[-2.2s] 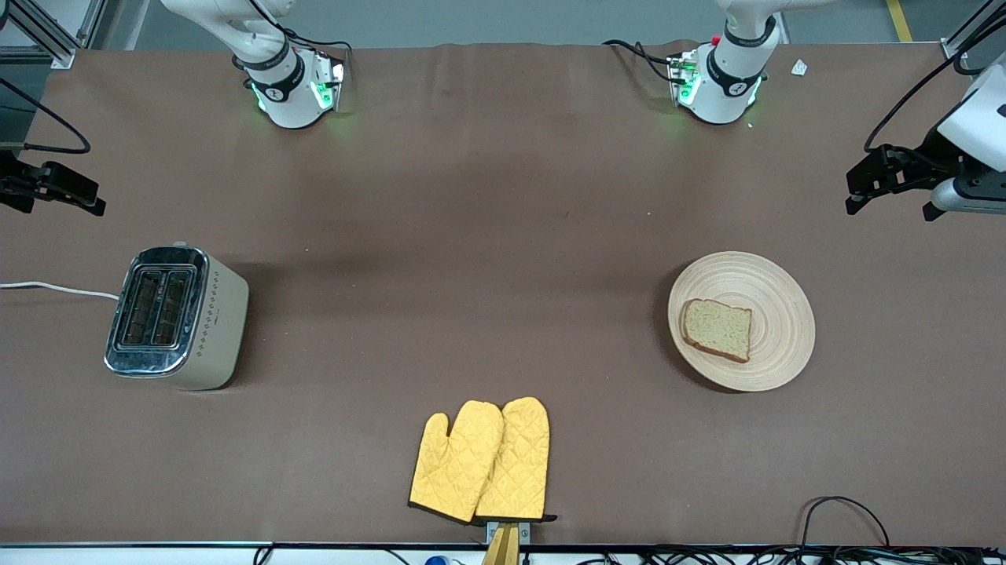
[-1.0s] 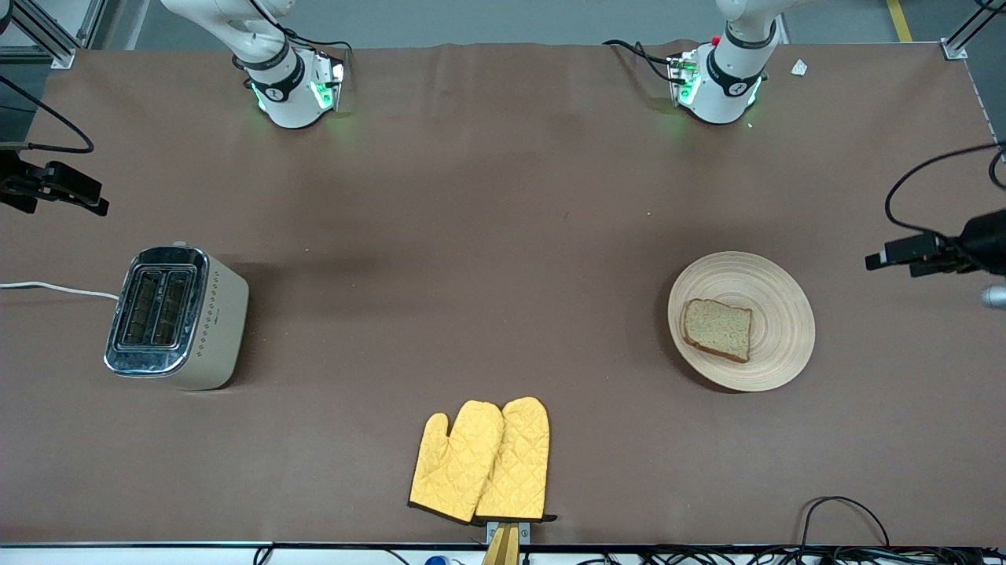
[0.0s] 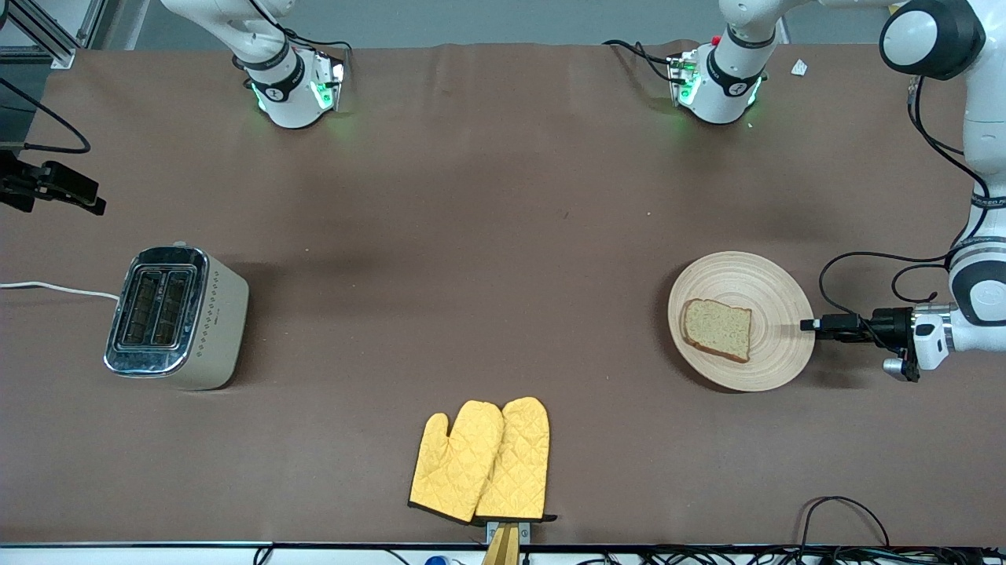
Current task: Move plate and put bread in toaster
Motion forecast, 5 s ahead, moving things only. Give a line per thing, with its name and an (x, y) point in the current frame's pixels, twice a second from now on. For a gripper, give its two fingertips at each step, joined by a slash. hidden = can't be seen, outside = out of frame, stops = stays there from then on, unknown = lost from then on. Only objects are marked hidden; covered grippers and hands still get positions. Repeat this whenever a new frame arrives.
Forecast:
round wooden plate: (742, 320) (666, 327) (590, 334) (514, 339) (443, 315) (409, 304) stops
slice of bread: (718, 330) (642, 337) (565, 343) (489, 348) (421, 324) (389, 312) stops
robot's left gripper: (801, 326)/(812, 334) (796, 331)/(798, 334) (751, 341)/(752, 342) (572, 355)/(574, 357) (469, 312)/(471, 313) (466, 323)/(478, 328) (580, 348)/(602, 357) (706, 355)/(739, 372) (820, 285)/(883, 307) (853, 230)/(928, 242) (846, 221)/(916, 230)
robot's right gripper: (36, 207)/(102, 209) (38, 207)/(104, 209) (40, 208)/(107, 209) (50, 209)/(117, 209) (46, 208)/(113, 208) (107, 237)/(162, 236) (227, 271)/(272, 271) (304, 294)/(337, 297) (324, 296)/(346, 298) (337, 298)/(358, 300) (348, 299)/(368, 301)

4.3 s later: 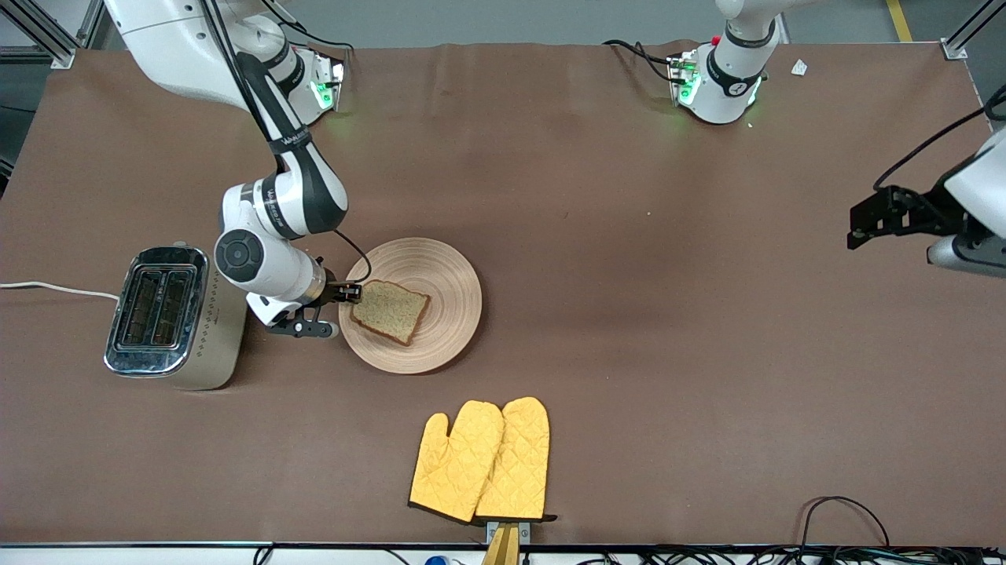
slice of bread: (390, 311) (390, 311) (390, 311) (376, 310) (310, 306) (239, 300) (150, 281) (163, 296) (163, 301) hidden hidden
robot's left gripper: (853, 243)/(925, 257) (845, 225)/(915, 234) (838, 204)/(909, 212) (840, 199)/(908, 205) (843, 198)/(910, 202) (848, 194)/(917, 198) (851, 194)/(920, 199) (850, 197)/(919, 201) (849, 197)/(918, 201) stops
robot's right gripper: (335, 298)/(356, 299) (347, 299)/(367, 300) (349, 300)/(368, 302) (358, 302)/(367, 303) (345, 294)/(348, 294) (199, 279)/(202, 279) (102, 262)/(106, 263) (110, 292)/(114, 292) (97, 304)/(101, 304) (88, 305)/(91, 305) (87, 307)/(90, 307)

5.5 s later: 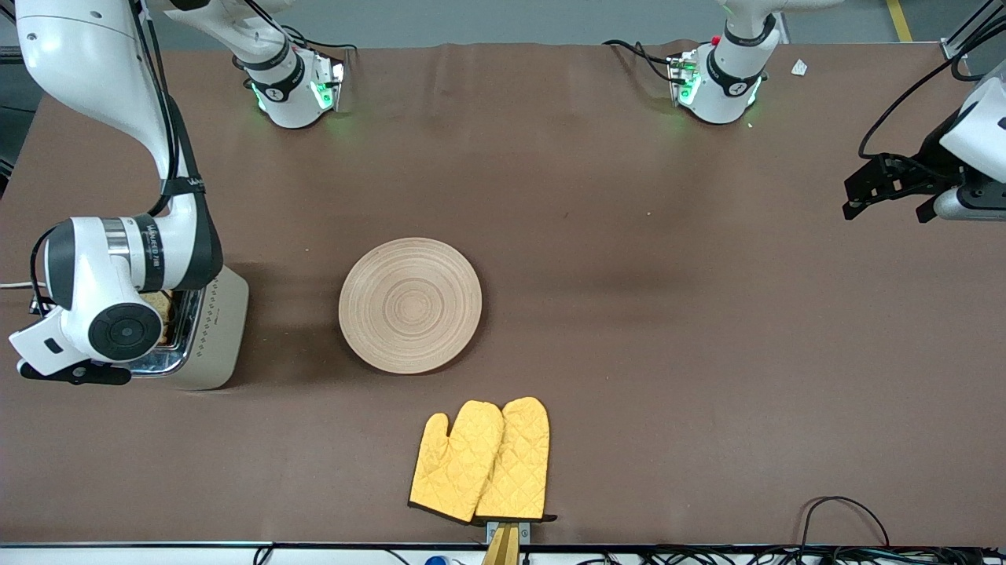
robot's right gripper: (74, 307)/(78, 308) (105, 313)/(109, 313) (140, 315)/(142, 316) (182, 313)/(184, 313) (168, 308)/(171, 308) (135, 318)/(138, 318) (135, 313)/(138, 313) (117, 307)/(153, 309) (72, 298)/(132, 307) (19, 193)/(77, 202) (63, 184)/(118, 189)

